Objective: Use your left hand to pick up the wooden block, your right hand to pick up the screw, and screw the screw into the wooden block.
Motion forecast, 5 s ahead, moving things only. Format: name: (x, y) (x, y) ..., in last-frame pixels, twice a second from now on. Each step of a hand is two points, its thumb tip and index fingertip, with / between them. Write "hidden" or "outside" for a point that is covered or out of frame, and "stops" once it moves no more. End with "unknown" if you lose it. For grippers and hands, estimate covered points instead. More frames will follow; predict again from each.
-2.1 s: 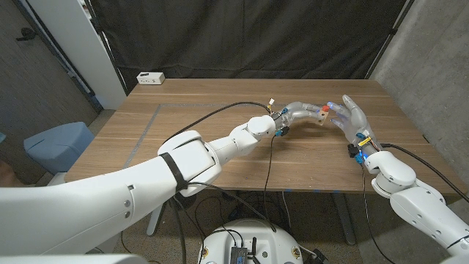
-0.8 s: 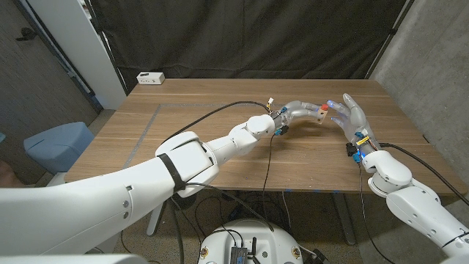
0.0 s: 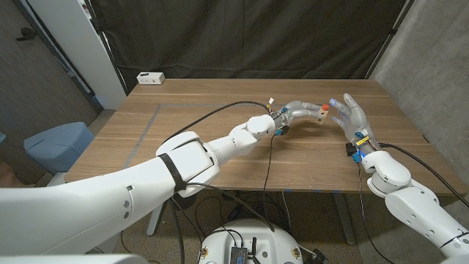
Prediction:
right robot hand: (332, 117)/(331, 100) (330, 118)/(329, 101) (329, 119)/(326, 102) (328, 120)/(326, 102) (328, 120)/(326, 103) (329, 121)/(327, 104) (332, 122)/(328, 105) (334, 123)/(329, 108) stops

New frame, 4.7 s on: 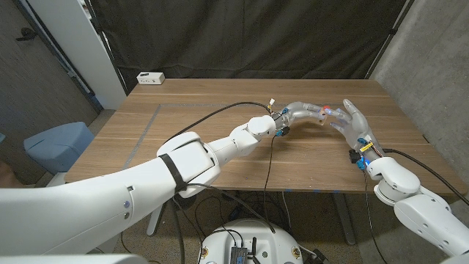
right robot hand: (331, 124)/(325, 111) (335, 124)/(329, 109) (336, 123)/(332, 107) (335, 122)/(333, 105) (332, 121)/(331, 104) (330, 121)/(329, 104) (330, 121)/(328, 104) (331, 122)/(328, 105) stops

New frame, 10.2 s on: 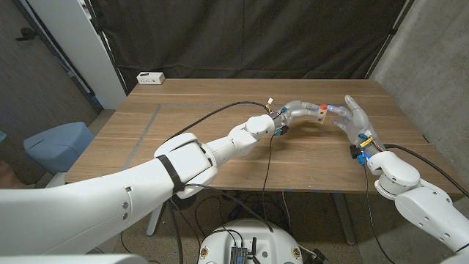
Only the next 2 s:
wooden block with holes: (322, 115) (320, 115) (318, 114) (315, 111) (312, 109)
red screw: (323, 107) (322, 107) (320, 106) (317, 104) (314, 102)
left robot hand: (320, 115)/(321, 109) (319, 115)/(320, 109) (317, 114)/(318, 108) (314, 113)/(315, 105) (311, 111)/(311, 103)

